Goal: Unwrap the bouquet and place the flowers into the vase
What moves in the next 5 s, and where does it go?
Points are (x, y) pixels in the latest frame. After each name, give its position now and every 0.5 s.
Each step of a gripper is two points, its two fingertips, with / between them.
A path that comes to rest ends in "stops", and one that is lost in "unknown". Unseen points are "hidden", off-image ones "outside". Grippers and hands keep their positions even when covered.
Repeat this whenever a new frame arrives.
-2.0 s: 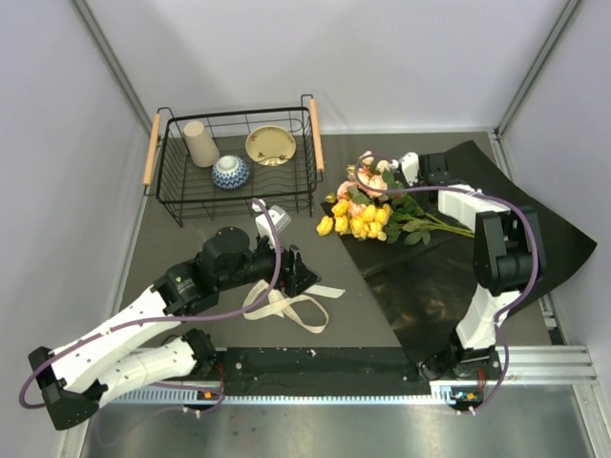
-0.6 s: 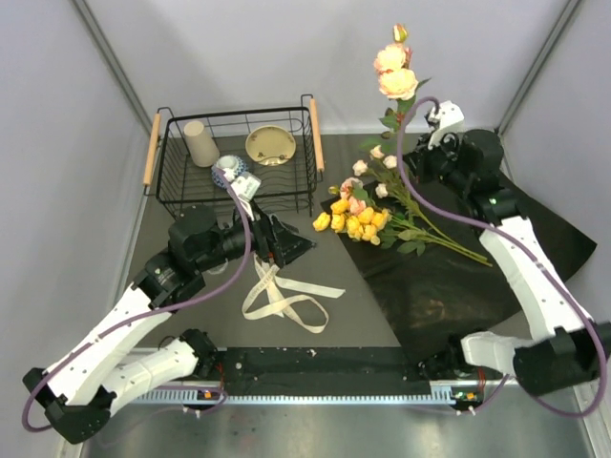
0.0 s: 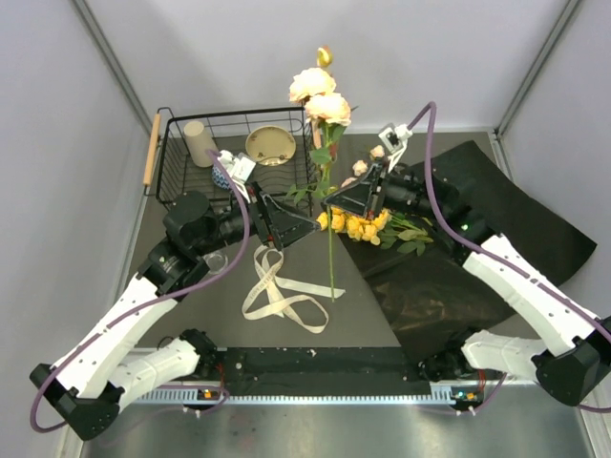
peach rose stem with bud: (323, 157) (305, 176) (305, 177) (236, 147) (166, 115) (124, 101) (129, 111) (136, 116) (150, 141) (165, 165) (173, 182)
robot's left gripper: (305, 213)/(318, 223) (304, 199)/(317, 207) (310, 199)/(316, 202) (312, 198)/(312, 198) (210, 139)/(210, 139) (149, 130)/(149, 130) (151, 141)/(151, 141) (157, 143)/(157, 143) (168, 163)/(168, 163) (181, 184)/(181, 184) (186, 198)/(186, 198)
robot's right gripper: (325, 199)/(325, 199) (312, 220)/(312, 220) (312, 221)/(312, 221) (309, 226)/(313, 217) (339, 210)/(364, 189) (337, 216)/(364, 197) (337, 218)/(364, 199) (338, 220)/(364, 201) (340, 222)/(366, 203) (344, 225)/(370, 206) (344, 231)/(371, 212)

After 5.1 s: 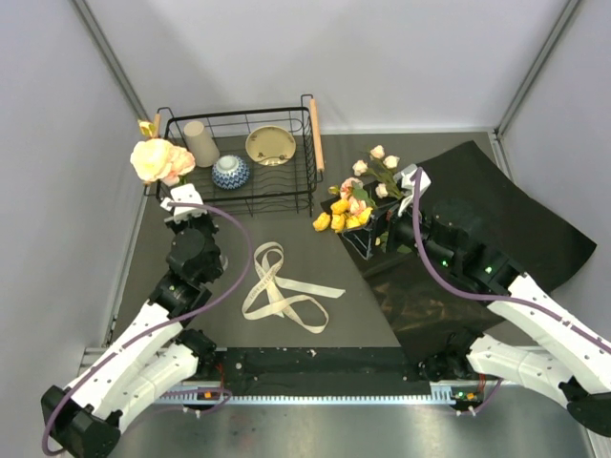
spray of small cream roses: (407, 198) (407, 198) (407, 198) (407, 198) (407, 198) (407, 198) (409, 197) (409, 197) (423, 157) (402, 103) (328, 182)
robot's left gripper: (187, 202)/(187, 202) (187, 202)/(187, 202) (184, 205)/(196, 200) (176, 210)/(209, 200) (161, 209)/(197, 206) (286, 222)/(303, 238) (295, 244)/(306, 263) (293, 245)/(306, 262) (291, 245)/(305, 261) (301, 237)/(314, 250) (307, 232)/(316, 242)
robot's right gripper: (344, 231)/(371, 212) (346, 233)/(372, 215) (346, 234)/(372, 215) (346, 233)/(372, 215) (371, 226)/(402, 212) (421, 220)/(436, 217) (418, 211)/(425, 208) (418, 213)/(420, 212) (429, 176)/(429, 176) (410, 147)/(410, 147) (336, 226)/(336, 226)

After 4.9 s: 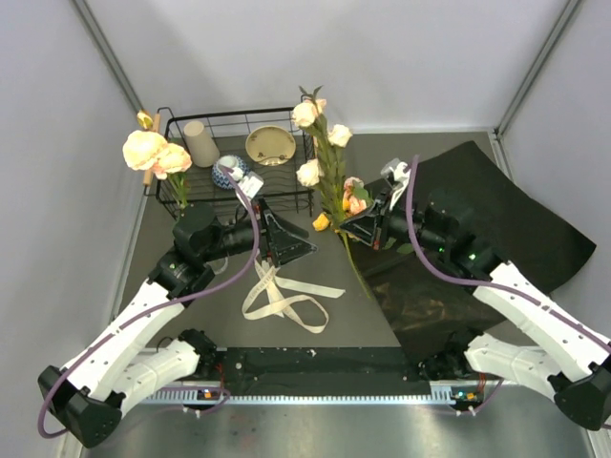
spray of small cream roses: (330, 181) (309, 188) (301, 185) (251, 168) (170, 138) (161, 131) (150, 129) (154, 133) (156, 133) (138, 124) (164, 136)
robot's left gripper: (308, 233)/(317, 246) (303, 213)/(314, 220) (309, 207)/(313, 210) (285, 204)/(285, 204) (185, 172)/(185, 172) (180, 165)/(180, 165) (170, 161)/(170, 161) (174, 168)/(174, 168) (175, 167)/(175, 167) (163, 159)/(163, 159) (181, 168)/(181, 168)
robot's right gripper: (341, 223)/(341, 223) (321, 233)/(321, 233) (314, 236)/(314, 236) (310, 241)/(328, 217) (326, 227)/(351, 203) stops

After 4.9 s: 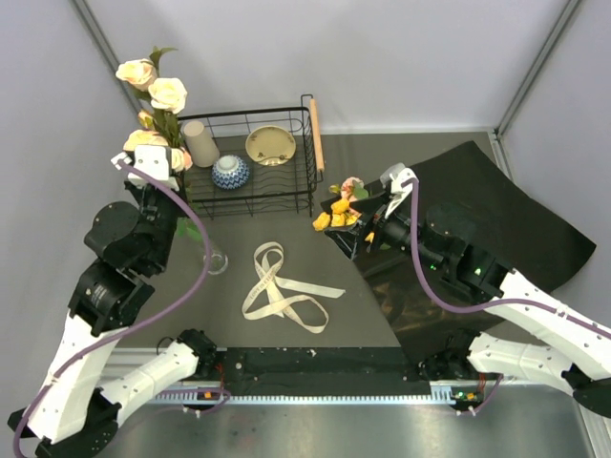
peach rose stem with bud: (169, 180) (169, 180) (168, 181) (163, 189) (157, 205) (152, 211) stops
spray of small cream roses: (163, 134) (169, 149) (173, 163) (175, 177) (176, 187) (170, 192) (185, 191) (186, 192) (194, 191) stops
robot's left gripper: (180, 167)/(180, 167) (180, 176)/(180, 176) (185, 188)/(185, 188) (188, 197)/(188, 197) (194, 207)/(194, 207) (189, 210)/(189, 210) (186, 212)/(192, 210) (180, 219)/(206, 212) (167, 222)/(206, 217) (193, 220)/(228, 233) (251, 230)/(275, 255)
robot's right gripper: (325, 229)/(349, 205) (325, 232)/(349, 208) (325, 232)/(349, 209) (325, 234)/(349, 211) (326, 236)/(350, 213) (327, 237)/(351, 213) (326, 237)/(351, 214) (326, 237)/(351, 214) (326, 237)/(350, 214) (342, 229)/(373, 210) (425, 230)/(445, 225)

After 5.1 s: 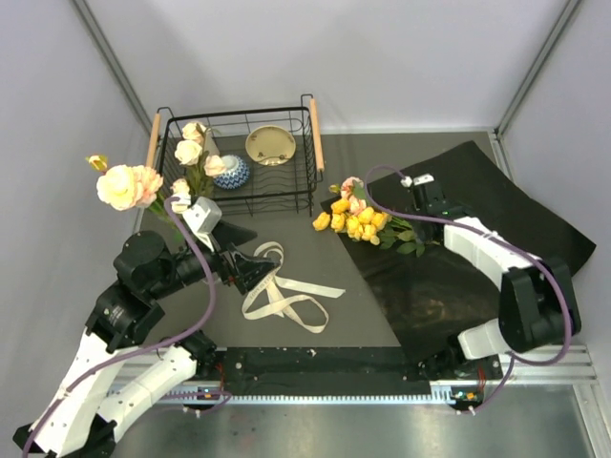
pink-peach rose stem with bud: (397, 220) (397, 220) (396, 217) (393, 215) (393, 205) (402, 192) (401, 192) (401, 192) (402, 192) (406, 190) (416, 184)
robot's left gripper: (257, 234)/(279, 260) (267, 241)/(285, 268) (265, 241)/(284, 269) (265, 240)/(284, 267) (263, 241)/(283, 267) (262, 241)/(282, 267) (263, 239)/(285, 260) (278, 230)/(297, 247) (294, 230)/(308, 244) (273, 237)/(291, 257) (274, 236)/(293, 256)
robot's right gripper: (428, 235)/(443, 230) (444, 240)/(449, 238) (439, 238)/(443, 236) (432, 235)/(438, 231) (430, 228)/(431, 227) (442, 202)/(442, 202) (443, 192)/(443, 192) (427, 201)/(427, 201) (416, 209)/(435, 202) (425, 212)/(434, 207) (429, 206)/(429, 206)

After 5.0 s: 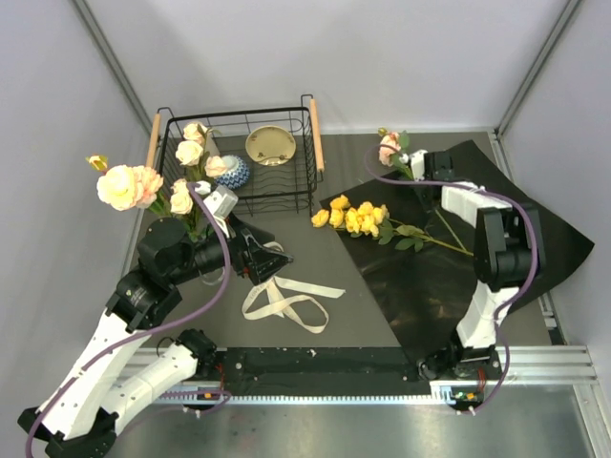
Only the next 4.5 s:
pink-peach rose stem with bud: (417, 183) (394, 113) (343, 158) (303, 199) (293, 209) (244, 204) (133, 190) (113, 176) (107, 169) (104, 160)
robot's left gripper: (274, 237)/(293, 256) (280, 232)/(298, 249) (294, 224)/(306, 237) (301, 212)/(312, 224) (294, 210)/(298, 216) (297, 210)/(297, 210) (181, 189)/(181, 189) (141, 187)/(141, 187) (131, 176)/(131, 176) (124, 165)/(124, 165)
robot's right gripper: (432, 203)/(432, 203) (416, 157)/(416, 157) (353, 222)/(353, 222) (328, 260)/(328, 260) (318, 271)/(318, 271) (317, 275)/(317, 267) (324, 266)/(339, 238) stops

